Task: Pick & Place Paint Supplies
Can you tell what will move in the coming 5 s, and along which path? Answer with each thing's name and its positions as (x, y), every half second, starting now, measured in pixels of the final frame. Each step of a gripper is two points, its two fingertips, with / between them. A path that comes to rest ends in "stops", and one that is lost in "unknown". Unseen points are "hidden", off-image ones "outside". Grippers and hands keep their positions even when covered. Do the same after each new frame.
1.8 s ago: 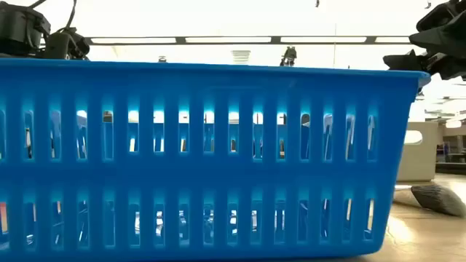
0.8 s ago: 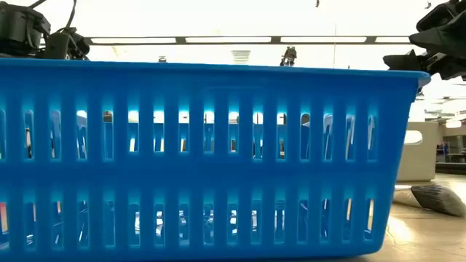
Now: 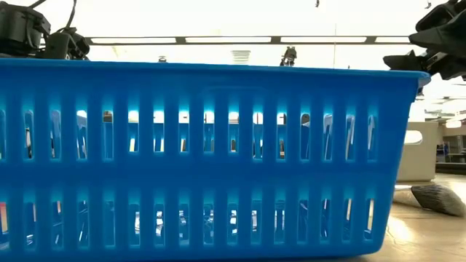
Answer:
robot's right gripper: (410, 41)/(386, 60) outside/(388, 7) outside outside/(374, 4) (368, 13)/(368, 26) (344, 28)/(350, 37) (338, 45)/(348, 50) (344, 74)/(356, 78) (348, 85)/(362, 88) (344, 102)/(364, 103) (344, 112)/(364, 111)

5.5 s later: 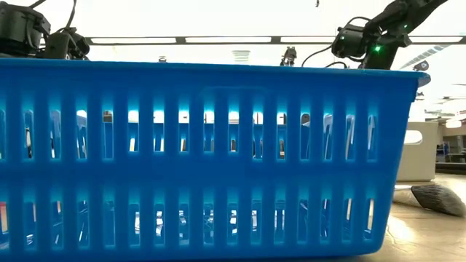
yellow paint bottle: hidden hidden hidden hidden hidden hidden (304, 121) (256, 106) (221, 97) (194, 101) (172, 114)
robot's right gripper: (346, 122)/(367, 120) (345, 128)/(366, 126) (347, 132)/(366, 129) (350, 132)/(364, 129) (350, 128)/(365, 126) (339, 105)/(351, 106) (306, 85)/(316, 87) (260, 74)/(268, 78) (223, 70)/(230, 75) (193, 61)/(199, 67) (171, 74)/(177, 79)

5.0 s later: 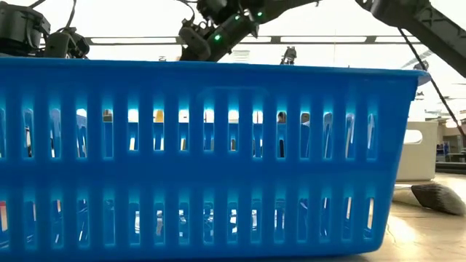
yellow paint bottle: (170, 115) (174, 133) (179, 143) (181, 146) stops
robot's right gripper: (171, 76)/(177, 81) (169, 99)/(176, 102) (171, 111)/(178, 112) (174, 115)/(181, 117) (175, 118)/(182, 119) (174, 118)/(184, 120) (179, 99)/(188, 103) (185, 79)/(194, 85) (187, 61)/(196, 68) (216, 42)/(224, 51) (279, 33)/(283, 43)

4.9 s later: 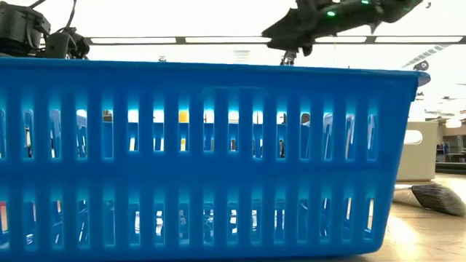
robot's left gripper: (127, 76)/(127, 76) (127, 76)/(127, 76) (127, 76)/(127, 76) (127, 76)/(127, 76) (127, 76)/(127, 76) (126, 70)/(126, 70) (122, 72)/(122, 72) (88, 42)/(88, 42) outside outside outside
robot's right gripper: (264, 34)/(268, 44) (310, 33)/(311, 42) (330, 32)/(330, 41) stops

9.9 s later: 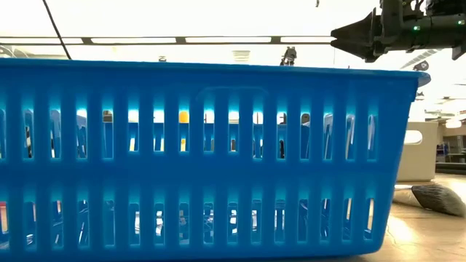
green paint bottle: hidden hidden (98, 67) (117, 89) (136, 111) (150, 132) (156, 151) (158, 161) (158, 166) stops
robot's left gripper: outside (21, 1)/outside (80, 24)/(91, 18) (107, 46)/(117, 42) (130, 55)/(139, 53) (142, 72)/(150, 71) (155, 82)/(162, 81) (154, 97)/(161, 96) (155, 102)/(162, 101) (155, 103)/(166, 102) (152, 104)/(169, 101)

